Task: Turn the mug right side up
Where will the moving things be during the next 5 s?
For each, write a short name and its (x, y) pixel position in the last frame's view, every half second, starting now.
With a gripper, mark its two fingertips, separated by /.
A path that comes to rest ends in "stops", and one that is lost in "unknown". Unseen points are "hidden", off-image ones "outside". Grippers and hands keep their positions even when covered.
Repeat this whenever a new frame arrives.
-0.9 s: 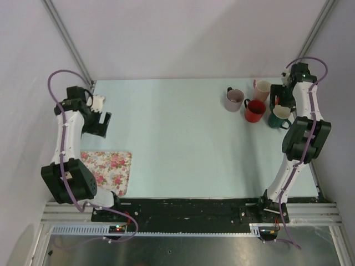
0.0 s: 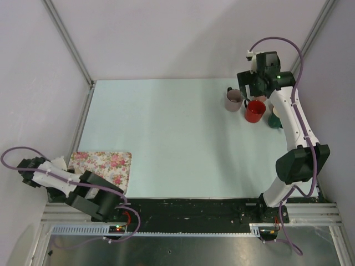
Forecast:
beige mug: hidden hidden (80, 161) (107, 118) (146, 86) (159, 82) (189, 93) (230, 122) (242, 120) (239, 119) (238, 118)
robot's left gripper: (65, 201)/(79, 196) (70, 194)/(78, 192) (76, 182)/(79, 181) (101, 125)/(104, 125) (141, 98)/(143, 98) (153, 97)/(155, 98) (136, 100)/(150, 105) (118, 117)/(135, 121) (116, 118)/(133, 123) stops
robot's right gripper: (244, 95)/(265, 90) (245, 100)/(266, 94) (239, 102)/(259, 95) (184, 110)/(198, 106) (161, 95)/(162, 95) (164, 87)/(161, 88) (181, 89)/(181, 89) (221, 125)/(222, 125) (232, 124)/(233, 124) (226, 122)/(230, 122) (223, 112)/(240, 109)

